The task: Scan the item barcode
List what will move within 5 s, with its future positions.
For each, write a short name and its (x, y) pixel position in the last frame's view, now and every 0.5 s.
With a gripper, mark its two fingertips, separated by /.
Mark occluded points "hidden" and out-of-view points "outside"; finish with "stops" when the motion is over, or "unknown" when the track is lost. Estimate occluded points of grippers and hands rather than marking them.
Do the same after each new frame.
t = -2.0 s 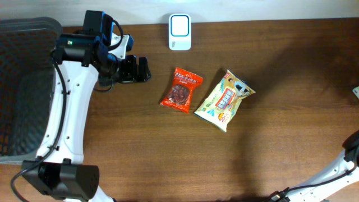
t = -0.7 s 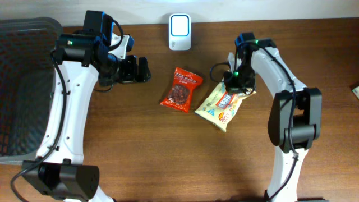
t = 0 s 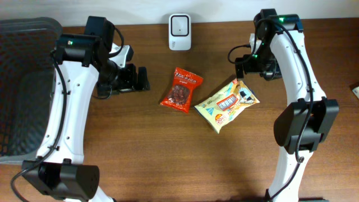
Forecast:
yellow wet wipes pack: (227, 105) (223, 106) (220, 108) (216, 111) (211, 114) (211, 114) (211, 114) (211, 114) (211, 114) (210, 110) (210, 106)
robot's left gripper: (121, 92)/(149, 88) (168, 90)/(168, 90) (181, 100)/(181, 100) (195, 118)/(195, 118) (166, 117)/(166, 117) (188, 106)/(188, 106) (173, 116)/(173, 116) (132, 92)/(157, 87) stops
robot's right gripper: (239, 79)/(265, 79) (262, 77)/(265, 77) (233, 107)/(233, 107) (225, 104)/(225, 104) (236, 103)/(237, 103) (227, 105)/(227, 105) (233, 103)/(237, 103) (205, 101)/(229, 101) (205, 113)/(230, 121) (209, 117)/(212, 119) (214, 87)/(214, 87)

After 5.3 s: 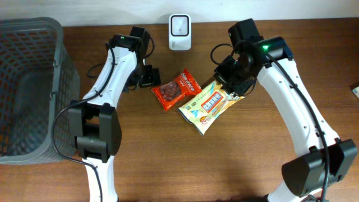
yellow wet wipes pack: (211, 104) (210, 105) (219, 107) (252, 102) (257, 106) (242, 103) (216, 97) (216, 102) (219, 109) (225, 122) (222, 111)
robot's right gripper: (218, 83)/(223, 87) (208, 103)/(227, 117) (236, 110)/(236, 110) (260, 94)/(260, 94) (263, 80)/(290, 85) (259, 104)/(262, 104) (223, 86)/(223, 86) (235, 92)/(259, 97) (223, 103)/(223, 103) (248, 124)/(255, 125) (223, 134)/(223, 134)

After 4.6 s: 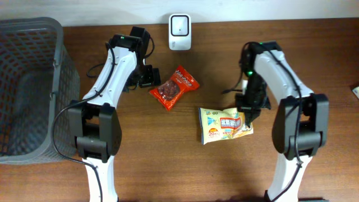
yellow wet wipes pack: (226, 125) (220, 104) (219, 91) (225, 101) (227, 107) (228, 108) (210, 71) (186, 24) (220, 36) (349, 100) (353, 111)
robot's right gripper: (246, 125)/(246, 125) (212, 121)/(212, 121) (236, 73)/(236, 73) (236, 114)/(236, 114) (219, 118)/(219, 118) (210, 112)/(234, 106) (218, 77)/(219, 77) (185, 30)/(186, 30) (216, 27)/(216, 27) outside (324, 67)/(343, 84)

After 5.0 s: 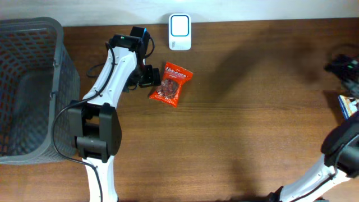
red snack packet: (171, 84) (171, 84) (171, 84) (171, 84) (171, 85) (171, 85) (176, 87) (199, 85) (194, 67) (181, 20) (242, 37)
robot's right gripper: (324, 67)/(343, 84) (185, 76)/(200, 82) (178, 89)/(182, 90) (195, 77)/(200, 78) (177, 92)/(188, 93) (172, 75)/(188, 79) (174, 91)/(191, 94) (194, 89)/(212, 90) (198, 80)/(198, 80) (192, 10)/(192, 10) (191, 17)/(191, 17)

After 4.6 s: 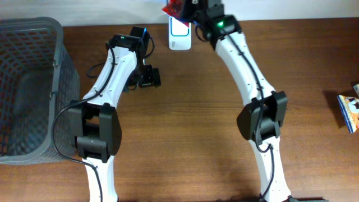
red snack packet: (177, 10) (258, 43) (339, 77) (355, 89) (349, 89) (345, 90) stops
robot's right gripper: (184, 4)/(184, 4) (203, 16)/(203, 16) (353, 69)/(353, 70) outside (358, 68)/outside (282, 73)/(311, 85) (259, 109)/(286, 114) (252, 110)/(280, 112) (247, 125)/(275, 120) (252, 122)/(280, 121) (252, 122)/(280, 121)

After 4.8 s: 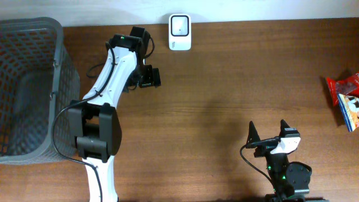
robot's left gripper: (130, 91)/(155, 87) (130, 92)/(155, 87) (125, 92)/(151, 87) (113, 122)/(141, 123) (105, 137)/(133, 136) (94, 128)/(123, 126) (93, 127)/(124, 128) (89, 129)/(119, 127) stops

